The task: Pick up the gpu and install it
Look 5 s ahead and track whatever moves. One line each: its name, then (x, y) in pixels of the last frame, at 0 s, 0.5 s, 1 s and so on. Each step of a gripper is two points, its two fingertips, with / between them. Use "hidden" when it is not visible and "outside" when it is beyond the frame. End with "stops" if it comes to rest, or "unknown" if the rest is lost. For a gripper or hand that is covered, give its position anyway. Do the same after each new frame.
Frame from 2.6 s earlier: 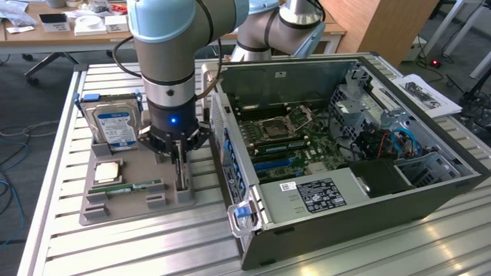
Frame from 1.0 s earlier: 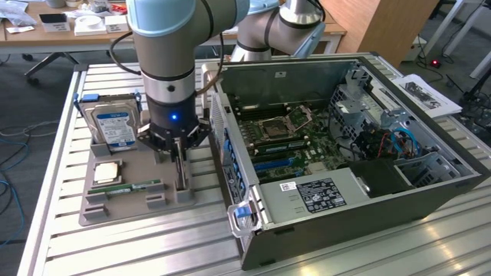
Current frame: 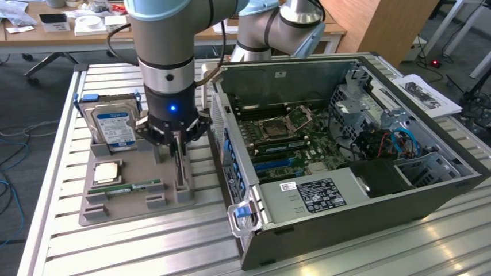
graphics card: (179, 156) (178, 150) (177, 145) (176, 140) (175, 135) (174, 129) (174, 123) (173, 117) (172, 111) (171, 103) (171, 98)
gripper: (183, 153)/(174, 154) (182, 149)/(174, 150) (182, 143)/(173, 145) (181, 138)/(172, 140) (181, 133)/(171, 134) (180, 127)/(170, 128) (179, 122)/(169, 123) (179, 116)/(169, 117) (178, 111)/(168, 111) (177, 104)/(167, 105) (177, 97)/(166, 98)

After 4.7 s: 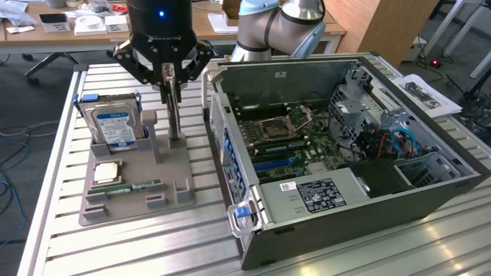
graphics card: (171, 100) (171, 96) (170, 92) (170, 87) (170, 84) (170, 84) (173, 83) (178, 83) (187, 82) (197, 81) (208, 80)
gripper: (177, 101)/(167, 102) (177, 95)/(166, 95) (176, 90)/(165, 91) (176, 86)/(165, 87) (176, 85)/(164, 86) (176, 85)/(164, 85) (177, 85)/(166, 85) (182, 84)/(171, 85) (191, 83)/(180, 84) (200, 83)/(189, 83) (210, 82)/(199, 83)

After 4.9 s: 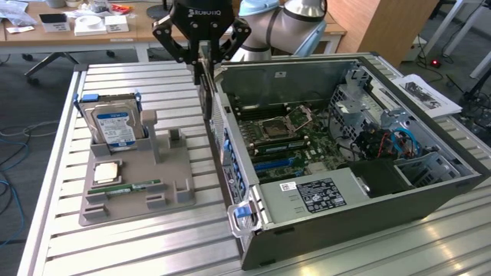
graphics card: (206, 81) (215, 80) (225, 79) (235, 79) (244, 78) (254, 78) (263, 77) (271, 76) (280, 75) (288, 75) (296, 74)
gripper: (208, 82)/(197, 83) (218, 81)/(207, 82) (226, 80)/(216, 81) (235, 80)/(225, 80) (244, 79)/(235, 80) (254, 78)/(245, 79) (263, 77)/(254, 78) (271, 77)/(262, 77) (279, 76)/(270, 77) (287, 75)/(279, 76) (296, 75)/(287, 75)

